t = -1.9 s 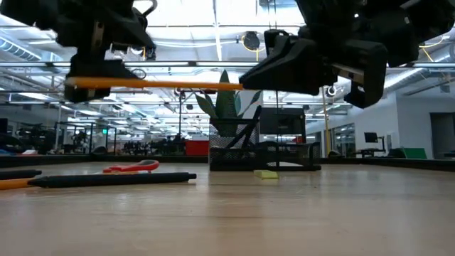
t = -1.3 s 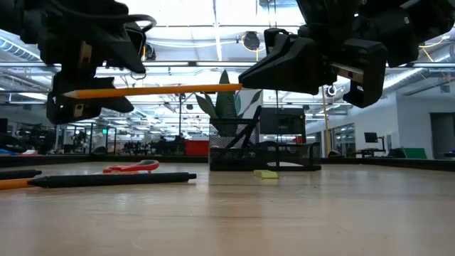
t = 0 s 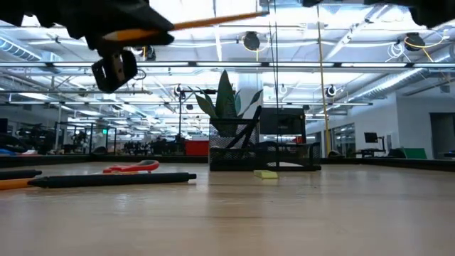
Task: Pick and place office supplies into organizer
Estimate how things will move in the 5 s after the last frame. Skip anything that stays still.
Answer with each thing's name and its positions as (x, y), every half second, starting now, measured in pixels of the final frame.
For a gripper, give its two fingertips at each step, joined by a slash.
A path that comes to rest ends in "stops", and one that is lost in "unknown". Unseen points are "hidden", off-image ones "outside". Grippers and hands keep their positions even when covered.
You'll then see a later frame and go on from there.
orange wooden pencil: (185, 26) (206, 1) (209, 2) (210, 4) (216, 10) (222, 7) (228, 4) (227, 7) (224, 9) hidden hidden
robot's left gripper: (170, 33)/(170, 32) (190, 11)/(190, 10) (194, 15)/(194, 14) (194, 16)/(194, 14) (194, 19)/(194, 13) (193, 13)/(193, 12) (195, 2)/(195, 1) (196, 4)/(196, 3) (200, 6)/(200, 5) outside outside
robot's right gripper: outside (302, 14)/(294, 29) outside/(251, 4) outside outside outside (304, 13)/(291, 22) (313, 10)/(291, 27) (293, 15)/(281, 31) outside/(279, 19) outside/(266, 2)

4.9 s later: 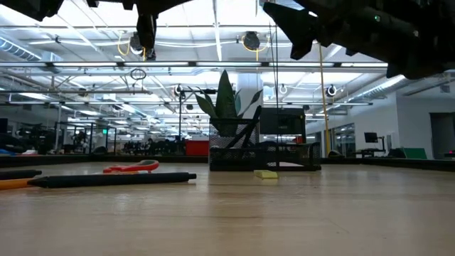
orange wooden pencil: hidden hidden hidden hidden hidden (226, 34) (238, 56) (243, 85) (242, 109) (242, 120) (244, 123)
robot's left gripper: outside outside outside outside outside outside outside (152, 16)/outside (152, 20)/outside (153, 24)/(148, 0) (152, 27)/outside
robot's right gripper: outside/(265, 6) outside outside outside outside (254, 10)/(254, 11) (252, 26)/(252, 27) (254, 54)/(255, 55) (247, 87)/(248, 88) (237, 81)/(238, 83) (229, 61)/(230, 66)

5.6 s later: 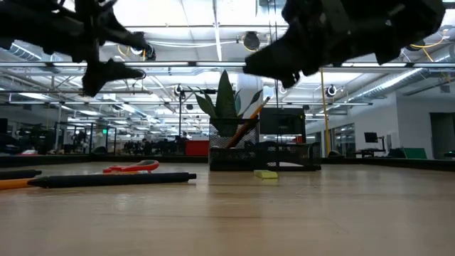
red-handled scissors: (111, 169) (111, 169) (111, 169) (111, 169) (111, 169) (103, 170) (101, 169) (106, 168) (119, 162) (161, 125) (195, 81)
robot's left gripper: (146, 73)/(148, 47) (141, 118)/(154, 95) (160, 132)/(182, 115) (163, 151)/(189, 137) (147, 157)/(174, 147) (149, 168)/(177, 159) (147, 175)/(165, 170) (165, 170)/(167, 170) (184, 154)/(185, 154) (210, 107)/(210, 106) (223, 43)/(224, 40)
robot's right gripper: (247, 62)/(245, 68) (282, 49)/(275, 59) (305, 65)/(294, 73) (353, 59)/(334, 69) (354, 50)/(335, 60) (355, 60)/(337, 69) (355, 60)/(337, 69) (355, 62)/(337, 70) (355, 63)/(338, 72) (356, 69)/(340, 77) (356, 70)/(339, 78)

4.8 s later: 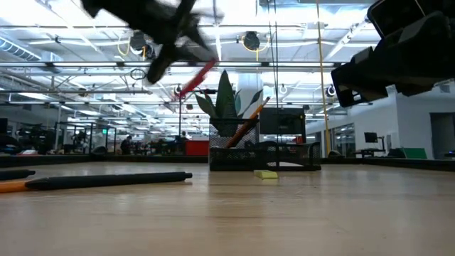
red-handled scissors: (185, 91) (211, 66) (216, 82) (222, 98) (228, 112) (234, 115) (237, 119) (240, 122) stops
robot's left gripper: (217, 68)/(220, 64) (225, 24)/(227, 21) (224, 24)/(226, 21) (231, 42)/(232, 39) (240, 80)/(242, 78) (239, 78)/(249, 66) (241, 77)/(253, 56) (241, 87)/(255, 66) (232, 82)/(248, 56) (209, 70)/(225, 38) (143, 34)/outside
robot's right gripper: (356, 69)/(339, 77) (355, 65)/(338, 73) (356, 68)/(339, 76) (356, 70)/(340, 78) (357, 72)/(340, 79) (357, 72)/(340, 79) (358, 77)/(341, 85) (358, 78)/(341, 85) (360, 83)/(343, 90) stops

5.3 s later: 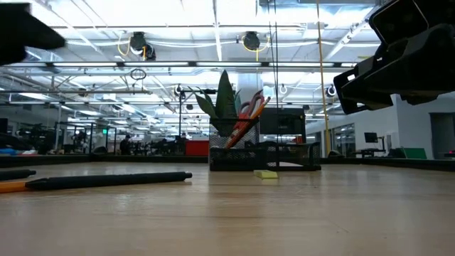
robot's left gripper: (68, 43)/outside outside outside outside outside outside outside outside outside outside outside
robot's right gripper: (363, 84)/(346, 91) (363, 86)/(346, 93) (407, 2)/(385, 16) (426, 13)/(404, 26) stops

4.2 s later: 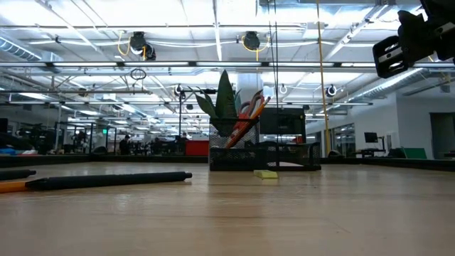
black binder clip: hidden hidden (9, 162) (119, 141) (206, 122) (236, 117) (242, 127) (242, 142) (242, 151) (241, 156) (241, 160)
robot's left gripper: outside outside outside (127, 118)/(128, 118) (213, 98)/(213, 98) (240, 98)/(240, 98) (238, 104)/(239, 103) (242, 117)/(243, 117) (240, 125)/(242, 125) (237, 128)/(251, 125) (230, 125)/(240, 121)

